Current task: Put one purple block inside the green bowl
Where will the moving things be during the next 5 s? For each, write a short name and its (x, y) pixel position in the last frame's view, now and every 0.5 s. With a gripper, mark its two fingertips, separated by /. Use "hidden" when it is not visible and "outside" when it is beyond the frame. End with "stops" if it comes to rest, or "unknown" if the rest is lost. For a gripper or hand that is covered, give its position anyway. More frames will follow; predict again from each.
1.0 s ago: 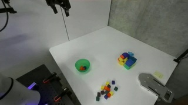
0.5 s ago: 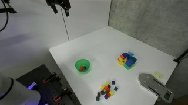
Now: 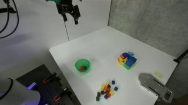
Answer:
gripper: (77, 25)/(67, 22) (90, 41)/(81, 36) (96, 54)/(88, 49) (99, 70)/(91, 63) (101, 84)/(94, 75) (101, 84)/(94, 76) (101, 94)/(95, 85) (100, 102)/(95, 92) (101, 102)/(96, 92) (101, 97)/(98, 92) (100, 89)/(98, 86)

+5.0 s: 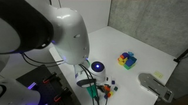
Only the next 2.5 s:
gripper: (100, 89)/(98, 86) (97, 77)/(94, 74) (89, 63)/(86, 61) (86, 61)/(81, 57) (89, 63)/(84, 56) (90, 59)/(84, 51)

